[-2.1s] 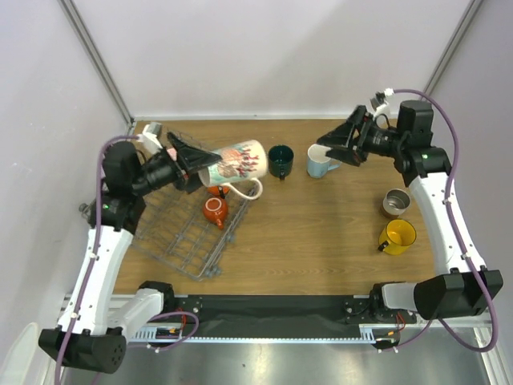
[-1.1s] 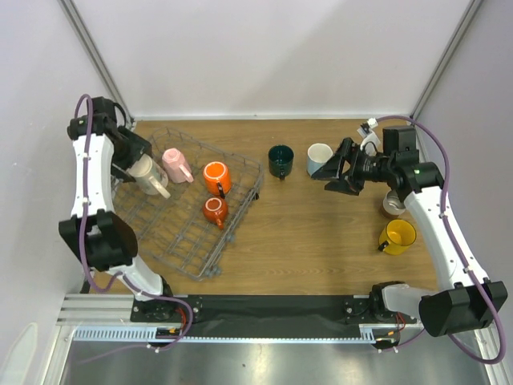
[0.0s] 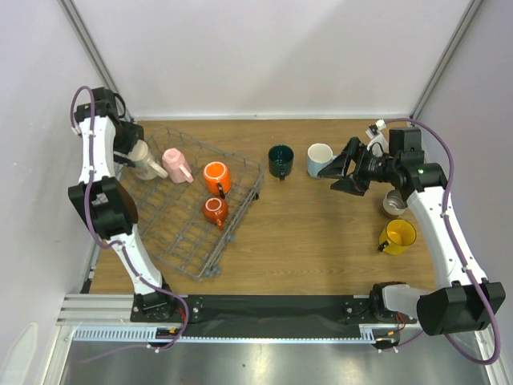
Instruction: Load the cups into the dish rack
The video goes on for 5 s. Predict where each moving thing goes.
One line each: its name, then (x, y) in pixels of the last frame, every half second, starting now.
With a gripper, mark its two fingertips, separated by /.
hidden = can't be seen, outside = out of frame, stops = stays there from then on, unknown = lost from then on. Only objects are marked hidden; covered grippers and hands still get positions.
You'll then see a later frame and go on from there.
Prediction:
yellow mug: (397, 237) (397, 237) (397, 237) (397, 237) (397, 237) (397, 237) (397, 237) (397, 237) (397, 237) (391, 235) (362, 224)
robot's left gripper: (133, 165)/(142, 144) (136, 175)/(144, 155) (137, 174)/(144, 154) (136, 172)/(144, 147) (140, 175)/(148, 150) (139, 174)/(148, 148) (209, 181)/(230, 165) (226, 193)/(247, 188) (226, 188)/(248, 183) (225, 189)/(248, 184) (230, 192)/(251, 186)
robot's right gripper: (319, 174)/(331, 185) (319, 175)/(332, 187) (320, 176)/(333, 187) (320, 175)/(332, 187) (320, 174)/(332, 186) (322, 165)/(336, 176) (369, 166)/(382, 178) (386, 210)/(400, 223) (383, 224)/(395, 234) (384, 229)/(387, 231) (369, 235)/(371, 236)

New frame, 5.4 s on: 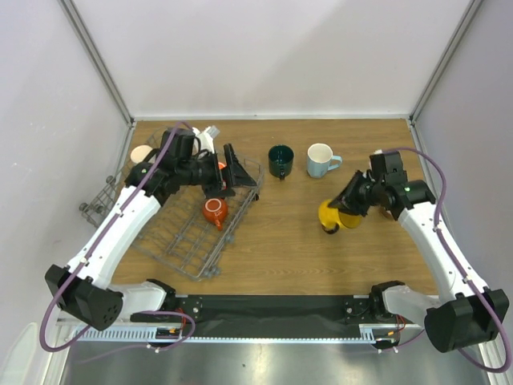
yellow mug: (339, 215) (308, 169) (290, 165) (279, 170) (277, 168) (272, 172) (267, 176) (218, 191) (185, 224) (190, 232) (196, 237)
robot's left gripper: (236, 193)/(255, 184) (258, 178)/(262, 168) (274, 178)/(271, 162) (277, 181)/(271, 160) (277, 179)/(272, 160) (276, 182)/(273, 163) (266, 185)/(264, 167) (209, 193)/(226, 176) (172, 231)/(194, 214) (179, 237)/(201, 220) (186, 242)/(208, 227)
robot's right gripper: (330, 205)/(331, 206) (305, 164)/(306, 164) (292, 164)/(292, 164) (281, 172)/(281, 171) (280, 170)/(280, 169) (277, 168)/(279, 167) (282, 160)/(288, 161) (317, 158)/(330, 167) (321, 170)/(336, 180) (325, 180)/(340, 191) (323, 178)/(338, 189)

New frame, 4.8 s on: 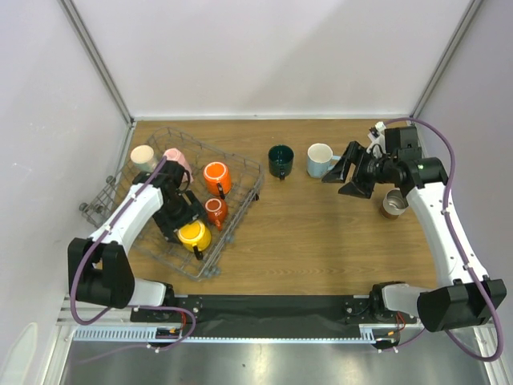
white and brown metal cup: (395, 204) (395, 204) (395, 204) (395, 204) (395, 204) (395, 204) (395, 204) (394, 202) (381, 189) (314, 137) (280, 148)
robot's left gripper: (183, 242)/(205, 226) (188, 243)/(209, 227) (185, 243)/(207, 228) (182, 244)/(206, 229) (179, 242)/(203, 226) (169, 215)/(195, 199) (203, 202)/(228, 194) (208, 194)/(231, 186) (225, 187)/(244, 181) (250, 172)/(255, 167) (258, 176)/(251, 164)
robot's right gripper: (324, 180)/(339, 190) (322, 178)/(337, 189) (322, 181)/(337, 191) (321, 180)/(336, 191) (320, 180)/(334, 190) (391, 166)/(400, 177) (411, 196)/(422, 208) (403, 202)/(411, 212) (391, 203)/(391, 203) (315, 144)/(315, 144) (280, 150)/(280, 150)

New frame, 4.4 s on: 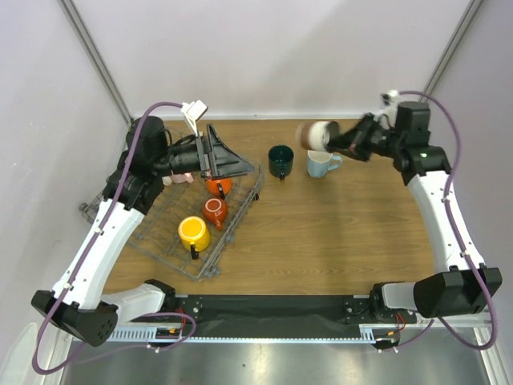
white and brown metal cup: (318, 136) (284, 146) (263, 158) (252, 162) (235, 151) (199, 157) (140, 186) (130, 194) (133, 191) stops
robot's left gripper: (247, 172)/(254, 167) (257, 175)/(252, 164) (258, 174)/(247, 159) (258, 173)/(248, 159) (256, 170)/(252, 158) (189, 163)/(198, 144) (121, 191)/(129, 171) (127, 206)/(132, 187) (130, 198)/(134, 179) (130, 201)/(135, 177) (132, 198)/(137, 171)
robot's right gripper: (329, 145)/(329, 145) (283, 148)/(283, 148) (270, 160)/(270, 160) (265, 167)/(265, 167) (281, 150)/(290, 157) (292, 196)/(314, 207) (315, 189)/(336, 204) (321, 190)/(342, 204) (322, 189)/(343, 204) (323, 183)/(343, 199) (320, 177)/(340, 191)

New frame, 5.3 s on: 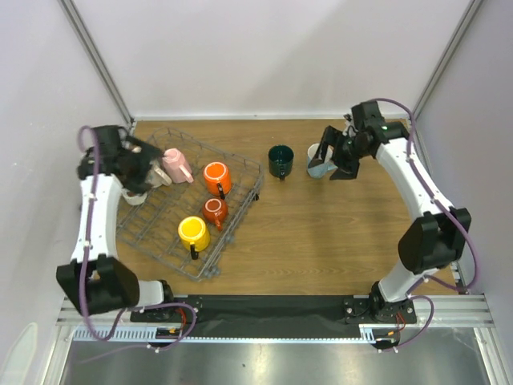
light blue mug: (321, 160) (321, 160) (321, 160) (321, 160) (315, 155) (322, 124) (307, 110) (297, 112) (289, 118) (285, 121) (282, 123)
robot's left gripper: (152, 184)/(163, 157) (204, 175)/(224, 159) (206, 174)/(226, 160) (208, 175)/(228, 162) (210, 179)/(229, 167) (236, 158)/(253, 154) (263, 135)/(273, 138) (266, 128)/(273, 137) (270, 122)/(276, 131) stops
robot's right gripper: (310, 167)/(330, 178) (309, 146)/(324, 152) (327, 143)/(341, 146) (326, 149)/(337, 150) (326, 151)/(326, 151) (334, 131)/(334, 131) (319, 120)/(319, 120) (305, 122)/(305, 122) (297, 129)/(297, 129) (291, 129)/(291, 129) (289, 130)/(289, 130)

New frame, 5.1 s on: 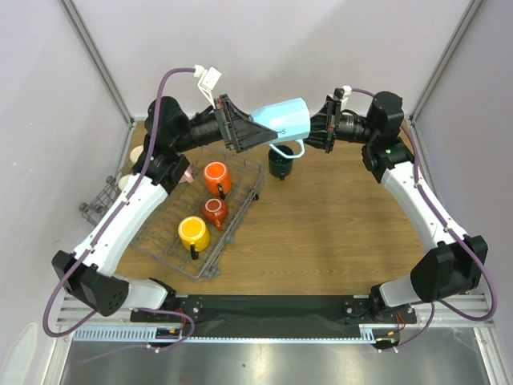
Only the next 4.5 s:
light blue mug: (281, 124) (280, 124) (278, 123) (276, 126) (276, 127) (269, 134) (214, 150) (160, 182) (146, 191) (152, 198)
robot's left gripper: (271, 127)/(277, 133) (270, 127)/(276, 133) (267, 124)/(273, 130) (268, 127)/(273, 130) (269, 128)/(272, 129) (267, 134)/(272, 133) (195, 159)/(210, 145) (142, 188)/(161, 170) (135, 195)/(151, 177) (142, 201)/(158, 184)
robot's right gripper: (288, 132)/(288, 133) (288, 133)/(288, 133) (286, 131)/(286, 131) (284, 134)/(284, 134) (285, 133)/(285, 133) (293, 121)/(293, 142) (317, 139)/(322, 159) (314, 140)/(321, 160) (318, 137)/(324, 157) (321, 138)/(327, 157)

